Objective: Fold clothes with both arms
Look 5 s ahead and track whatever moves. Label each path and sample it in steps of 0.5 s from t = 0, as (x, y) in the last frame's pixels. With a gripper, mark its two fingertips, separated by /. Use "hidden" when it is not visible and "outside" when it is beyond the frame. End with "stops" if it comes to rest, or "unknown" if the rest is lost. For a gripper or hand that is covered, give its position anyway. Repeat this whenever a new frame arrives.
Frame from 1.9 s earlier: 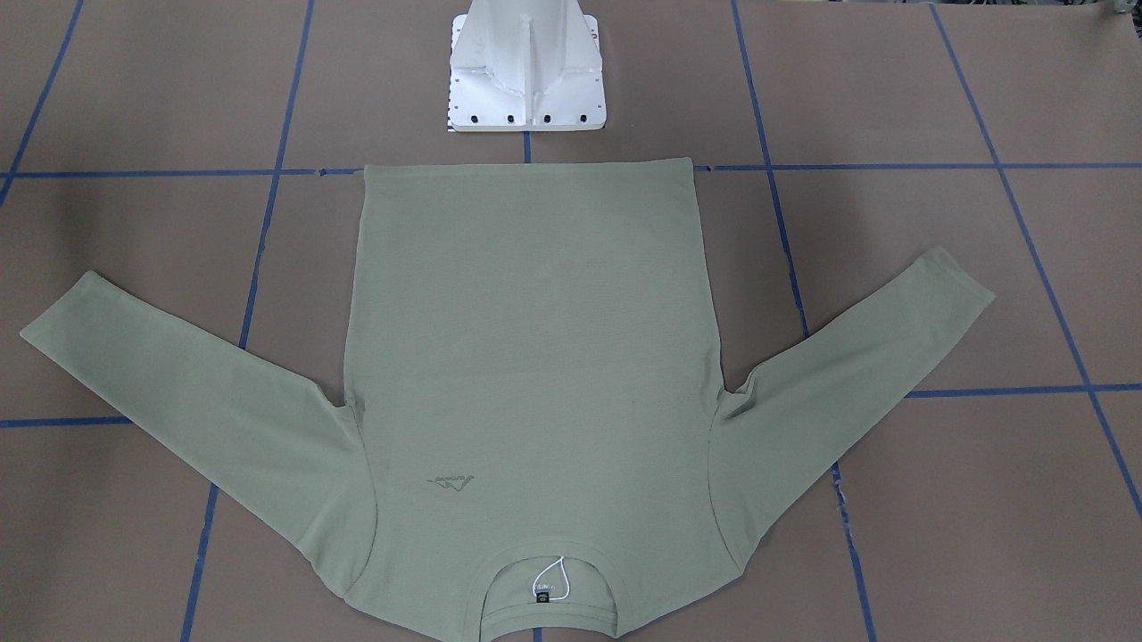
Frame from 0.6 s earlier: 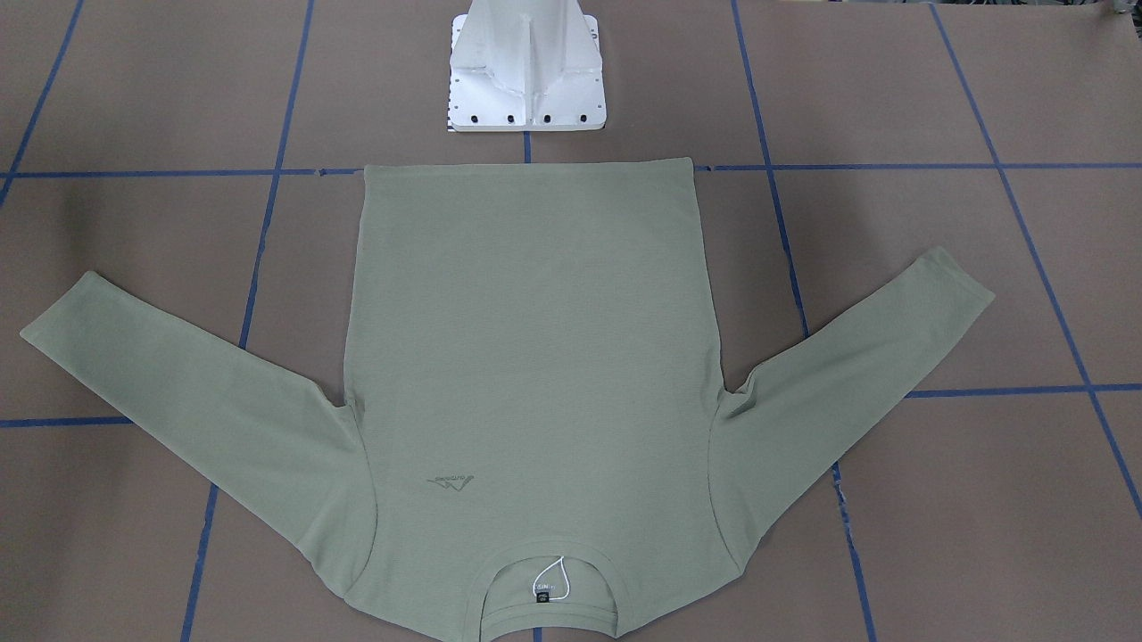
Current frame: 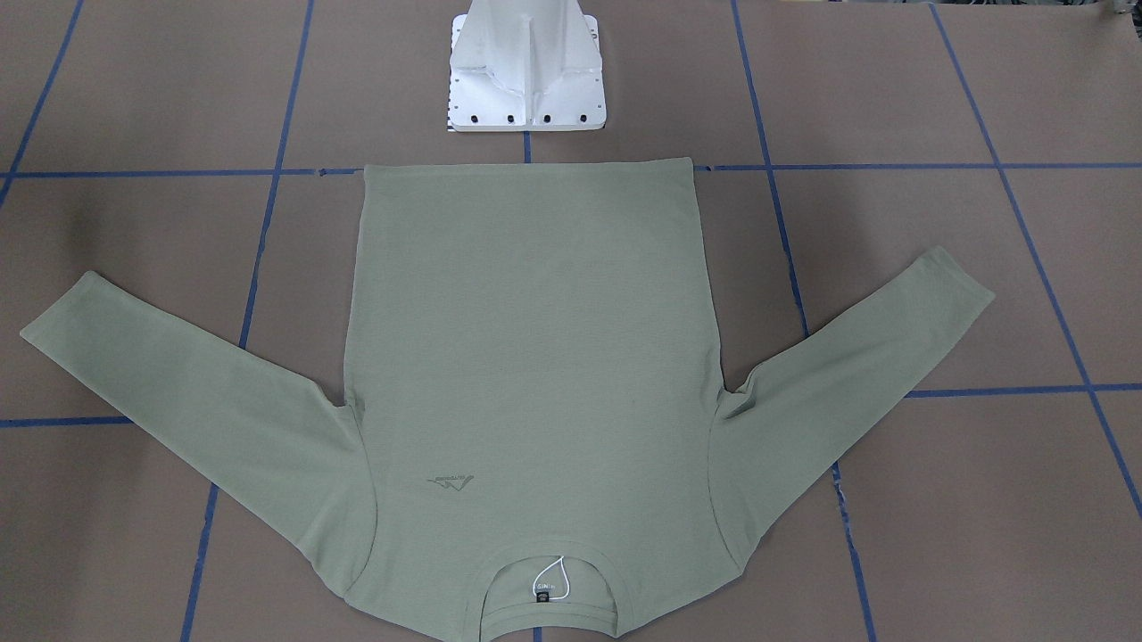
robot's left gripper: outside outside outside/(1139, 254) stops
robot's right gripper: outside (11, 285)/outside (32, 310)/outside (49, 319)/outside (50, 321)/(12, 322) (53, 331)/(17, 332) (51, 333)/(15, 333) (48, 332)/(17, 332) (42, 332)/(26, 332) (37, 333)/(35, 333) (85, 323)/(83, 323)

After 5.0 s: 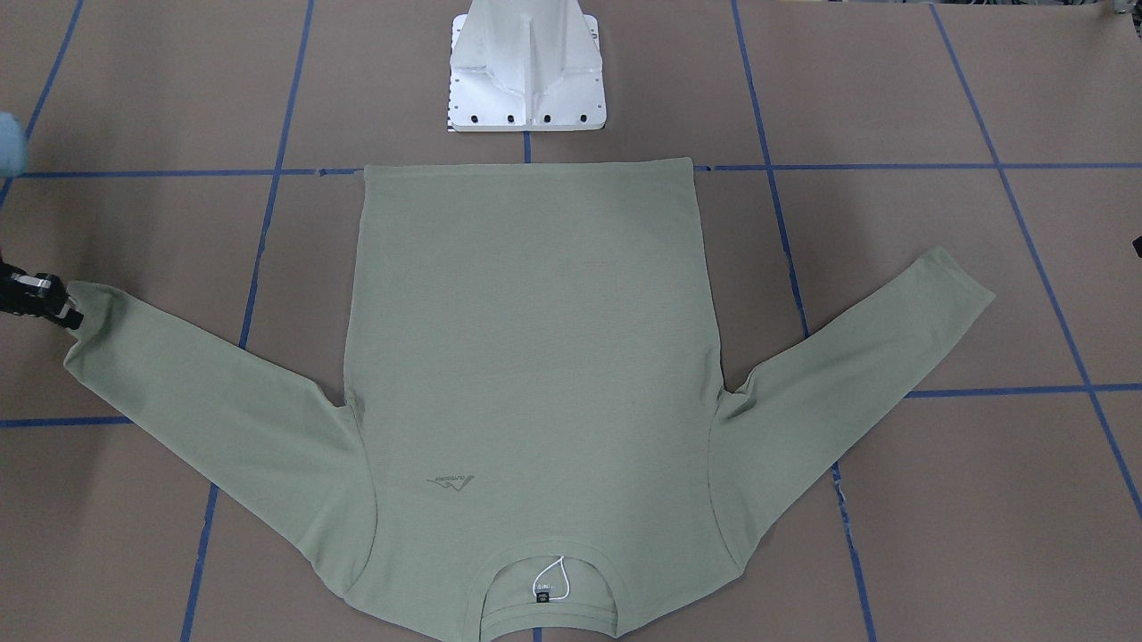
olive green long-sleeve shirt: (530, 403) (551, 405) (562, 405) (573, 405) stops
robot's left gripper: outside/(1140, 253) outside/(1140, 255) outside/(1139, 255) outside/(1140, 256) outside/(1086, 272) (1087, 311)/(1020, 299) (1077, 334)/(1019, 327) (1057, 324)/(1006, 317) (1029, 306)/(986, 297) (1014, 303)/(974, 294) (997, 300)/(962, 291)
robot's right gripper: (84, 323)/(82, 323) (296, 340)/(295, 340) (534, 388)/(532, 387) (671, 422)/(669, 422) (726, 422)/(698, 417) (755, 411)/(677, 399) (590, 412)/(525, 399) (353, 376)/(305, 361) (285, 366)/(240, 353) stops

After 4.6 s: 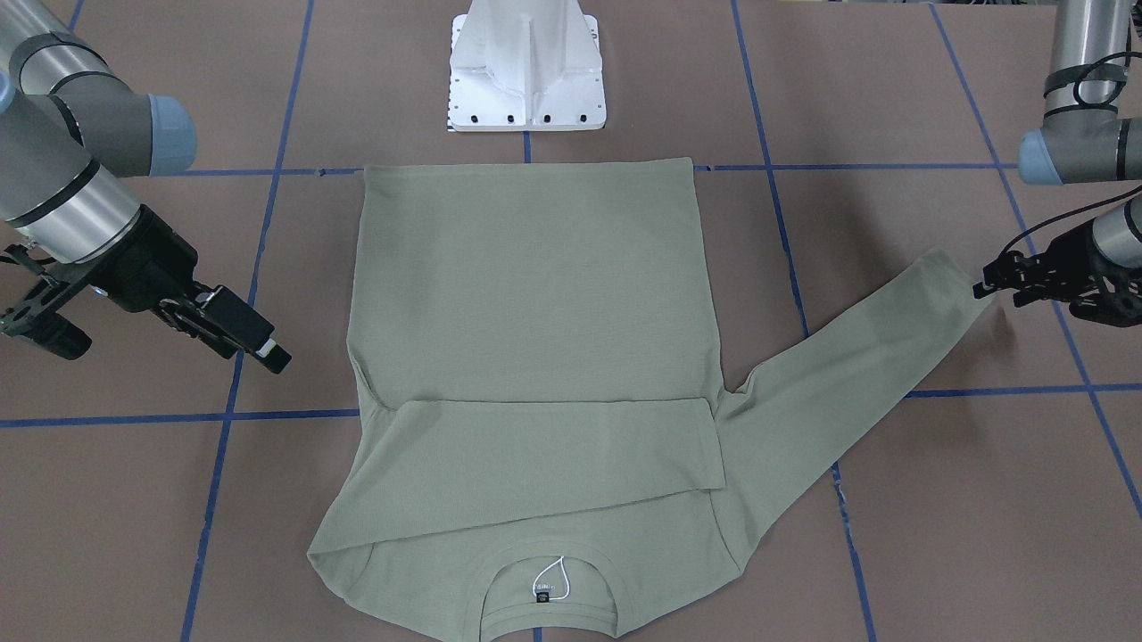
olive green long-sleeve shirt: (578, 405) (577, 405) (576, 405) (572, 405) (563, 407) (554, 408) (546, 407) (539, 407) stops
robot's left gripper: (1012, 303)/(974, 294) (996, 299)/(961, 290) (973, 291)/(962, 288) (937, 272)/(936, 271) (870, 292)/(869, 291) (727, 338)/(725, 337) (478, 405)/(476, 404) (387, 417)/(385, 417) (379, 398)/(337, 397) (453, 330)/(394, 321) (542, 273)/(493, 258)
robot's right gripper: (283, 368)/(237, 355) (283, 368)/(237, 354) (281, 366)/(236, 353) (275, 360)/(230, 347) (230, 359)/(186, 345) (136, 351)/(91, 341) (67, 335)/(21, 330) (49, 332)/(2, 326) (51, 334)/(4, 328) (130, 312)/(83, 307) (291, 263)/(245, 257)

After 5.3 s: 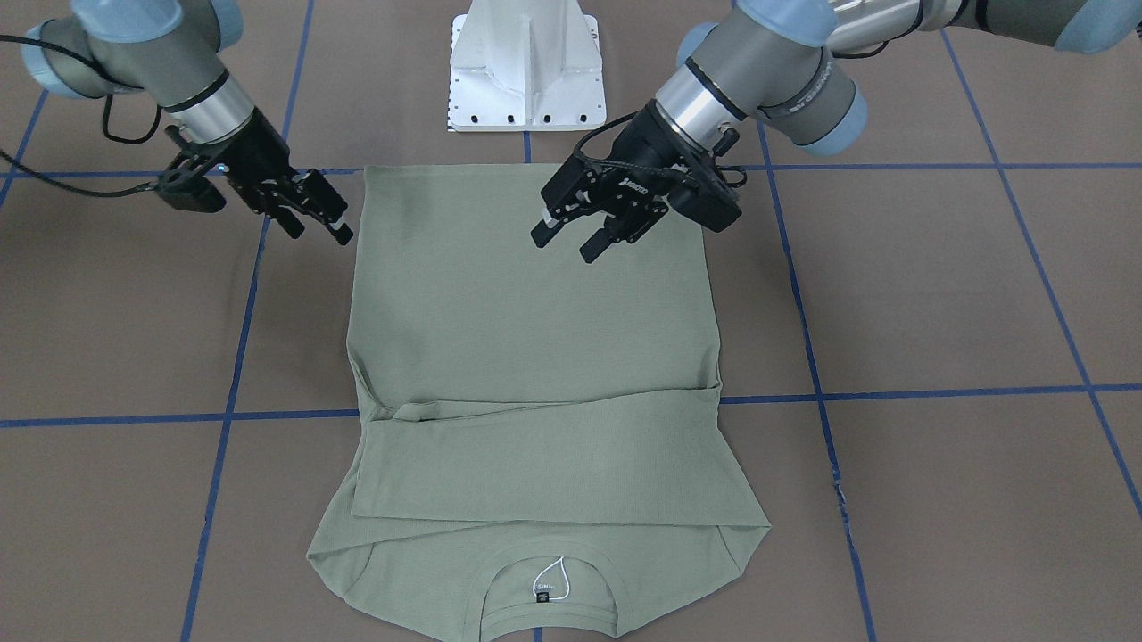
robot's left gripper: (583, 260)/(539, 244) (642, 247)/(601, 230) (675, 218)/(636, 200) (687, 209)/(648, 190) (687, 210)/(648, 191) (685, 208)/(645, 189) (684, 207)/(644, 188) (691, 204)/(653, 189) (657, 171)/(623, 170) (678, 148)/(642, 157) (688, 151)/(654, 161)
robot's right gripper: (350, 241)/(306, 235) (410, 191)/(371, 183) (417, 166)/(376, 157) (406, 178)/(368, 167) (401, 185)/(364, 173) (393, 186)/(359, 175) (382, 185)/(368, 181) (381, 173)/(380, 172) stops

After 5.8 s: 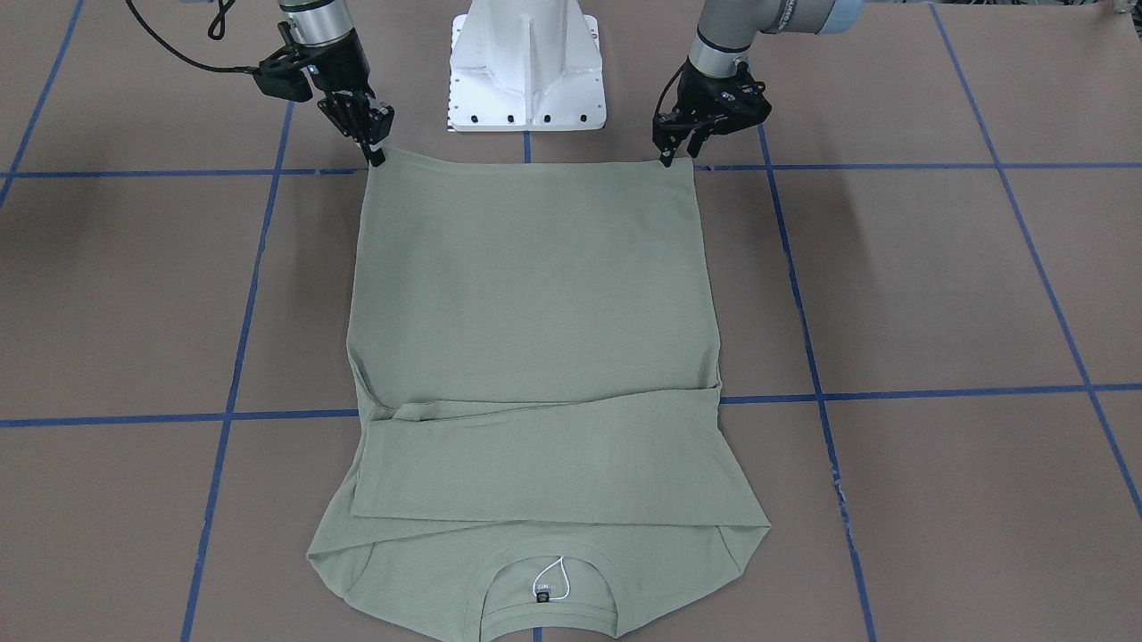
olive green long-sleeve shirt: (537, 407) (538, 395) (539, 384) (541, 373) (538, 358) (536, 355) (538, 387) (540, 419) (540, 435) stops
robot's left gripper: (689, 158)/(663, 166) (677, 163)/(675, 164) (663, 135)/(663, 135) (683, 81)/(683, 81) (678, 64)/(677, 64) (667, 144)/(666, 144) (711, 293)/(711, 293) (756, 428)/(755, 428) (758, 491)/(757, 491) (772, 498)/(750, 502) (774, 498)/(748, 501)
robot's right gripper: (380, 166)/(378, 166) (379, 167)/(378, 167) (381, 164)/(379, 164) (381, 133)/(379, 133) (366, 86)/(364, 85) (357, 149)/(356, 149) (344, 307)/(342, 306) (322, 458)/(319, 456) (324, 510)/(322, 509) (340, 531)/(313, 517) (370, 445)/(317, 418)

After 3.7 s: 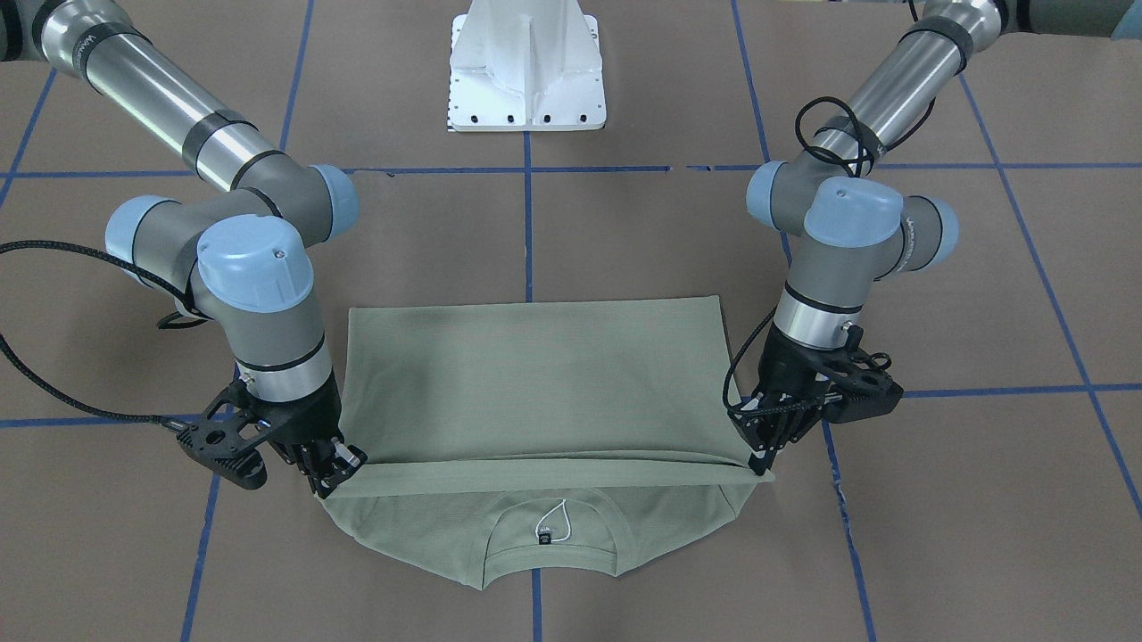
olive green long-sleeve shirt: (541, 435) (540, 436) (540, 436) (539, 437) (539, 437) (539, 437) (539, 437) (539, 437) (538, 436) (536, 434) (504, 377)
robot's left gripper: (758, 470)/(757, 470) (761, 498)/(758, 498) (774, 498)/(748, 502) (776, 496)/(751, 499) (773, 493)/(748, 496) (773, 492)/(747, 495) (773, 492)/(747, 495) (772, 492)/(746, 495) (772, 492)/(746, 495) (770, 490)/(744, 493) (763, 479)/(737, 480)
robot's right gripper: (326, 492)/(323, 490) (324, 521)/(320, 518) (365, 513)/(316, 488) (371, 381)/(327, 355) (371, 340)/(336, 310) (376, 334)/(343, 305) (370, 335)/(344, 312) (368, 336)/(344, 314) (364, 334)/(351, 322) (356, 318)/(355, 317) (334, 231)/(333, 231)

